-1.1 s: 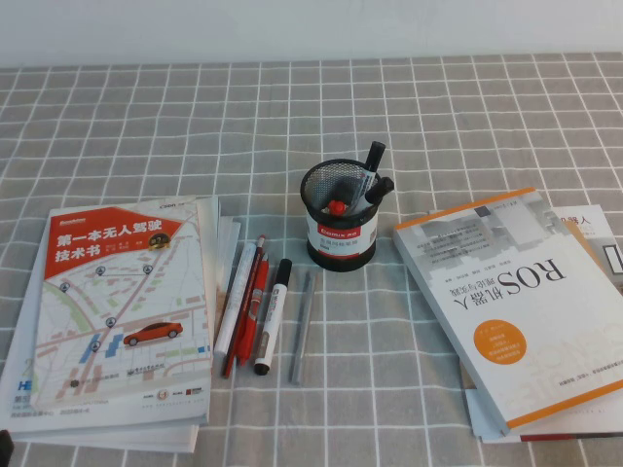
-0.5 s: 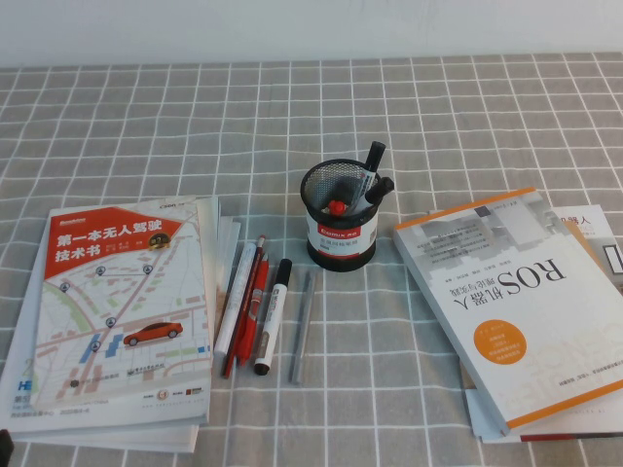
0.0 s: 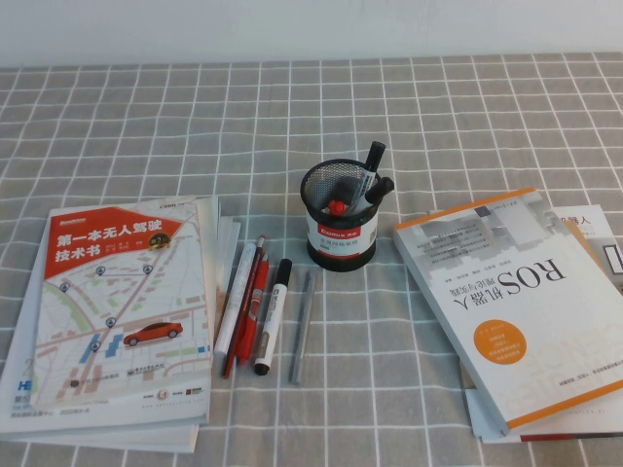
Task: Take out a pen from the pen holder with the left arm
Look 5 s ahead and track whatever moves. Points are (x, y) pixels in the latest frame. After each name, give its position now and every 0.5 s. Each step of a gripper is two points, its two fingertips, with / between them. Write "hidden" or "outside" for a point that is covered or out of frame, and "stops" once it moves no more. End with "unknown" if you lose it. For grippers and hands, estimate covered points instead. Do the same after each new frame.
red and black pen: (340, 220) (340, 220) (340, 220) (340, 220) (340, 220) (340, 220) (340, 220) (340, 220) (340, 219) (340, 215) (334, 190)
black mesh pen holder: (341, 215) (341, 215) (341, 215) (341, 215) (341, 215) (341, 215) (341, 215) (341, 215) (341, 215) (344, 216) (353, 219)
black robot gripper: outside outside outside (41, 249)/(45, 263) (175, 230)/(186, 246) (281, 206)/(308, 248) (326, 176)/(353, 210) (328, 189)/(357, 222) (330, 186)/(356, 218) (338, 192)/(349, 209) (328, 168)/(337, 184)

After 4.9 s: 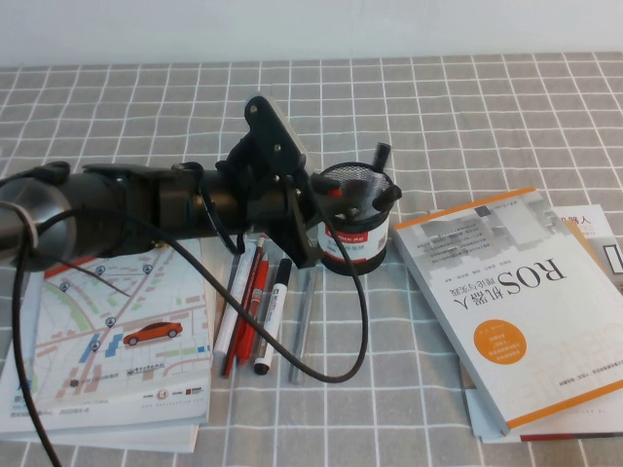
red and black pen: (343, 208) (302, 117) (261, 113) (221, 241) (221, 285) (230, 308) (237, 314) (242, 316) stops
black robot gripper: (337, 185)/(346, 202) (294, 98)/(302, 112) (252, 91)/(261, 100) (213, 203)/(224, 206) (219, 241)/(231, 242) (236, 261)/(250, 262) (241, 260)/(261, 262) (221, 238)/(256, 246) (161, 199)/(190, 214) outside outside

